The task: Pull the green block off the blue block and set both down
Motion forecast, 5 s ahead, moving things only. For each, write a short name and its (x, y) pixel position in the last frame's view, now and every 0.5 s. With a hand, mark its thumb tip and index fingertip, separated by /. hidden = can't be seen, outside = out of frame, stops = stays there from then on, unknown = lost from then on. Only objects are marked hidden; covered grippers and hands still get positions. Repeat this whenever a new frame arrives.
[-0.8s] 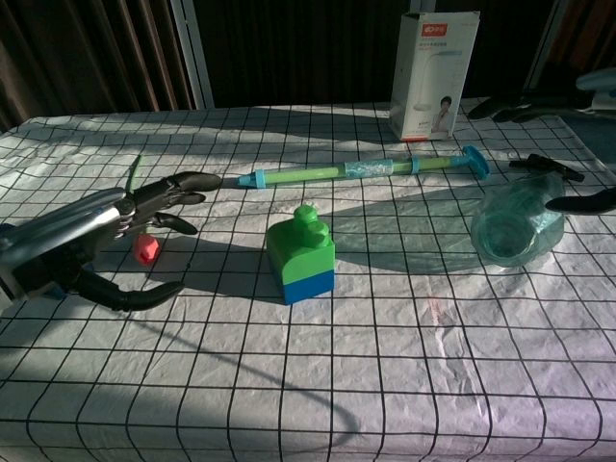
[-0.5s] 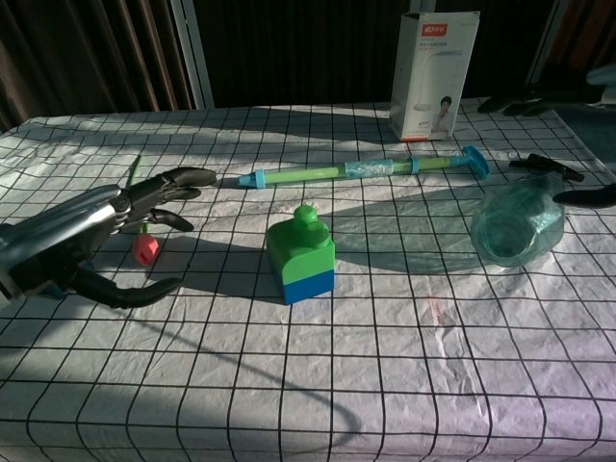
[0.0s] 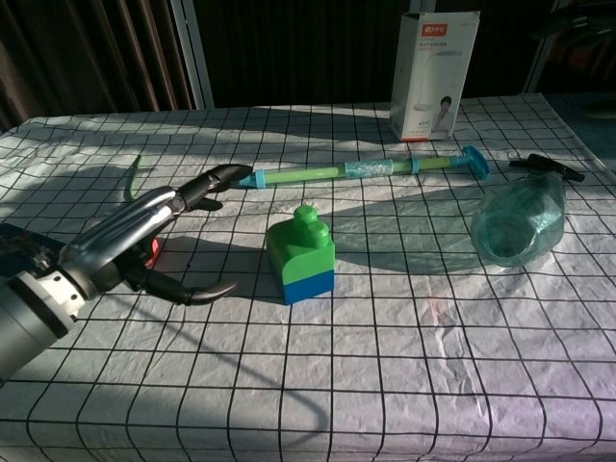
green toy block: (301, 246) (301, 246) (302, 249) (300, 253) (266, 178) (258, 97) (273, 71) (278, 69) (277, 66) (251, 44) (193, 83)
blue toy block: (303, 274) (303, 274) (304, 277) (304, 283) (284, 211) (289, 129) (308, 101) (311, 101) (310, 98) (340, 98) (386, 119)
left robot hand: (236, 284)/(252, 170) (297, 278)/(304, 171) (325, 272)/(331, 190) (326, 270)/(330, 223) (291, 185)/(289, 153) (280, 88)/(272, 58) (293, 54)/(283, 24) (298, 53)/(289, 22) (298, 50)/(290, 19) (273, 26)/(259, 7) (216, 74)/(206, 57)
right robot hand: (583, 112)/(528, 34) (607, 95)/(537, 21) (614, 86)/(548, 14) (614, 85)/(553, 12) (590, 78)/(536, 10) (482, 67)/(429, 24) (370, 89)/(333, 47) (336, 112)/(322, 63) (332, 112)/(324, 62) (366, 112)/(361, 66) (411, 130)/(396, 88)

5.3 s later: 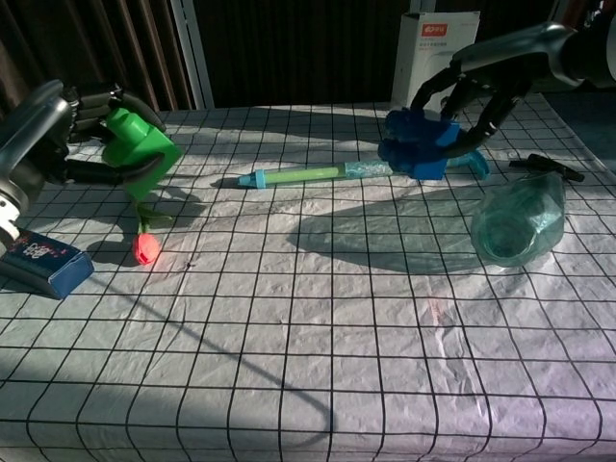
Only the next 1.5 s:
green toy block: (141, 153) (131, 242) (141, 263) (150, 268)
blue toy block: (419, 144) (413, 179) (395, 209) (394, 207)
left robot hand: (164, 156)/(165, 130) (152, 250)/(154, 223) (150, 265)/(159, 188) (34, 224)/(43, 122)
right robot hand: (440, 154)/(411, 111) (430, 193)/(408, 150) (420, 189)/(391, 133) (503, 131)/(465, 59)

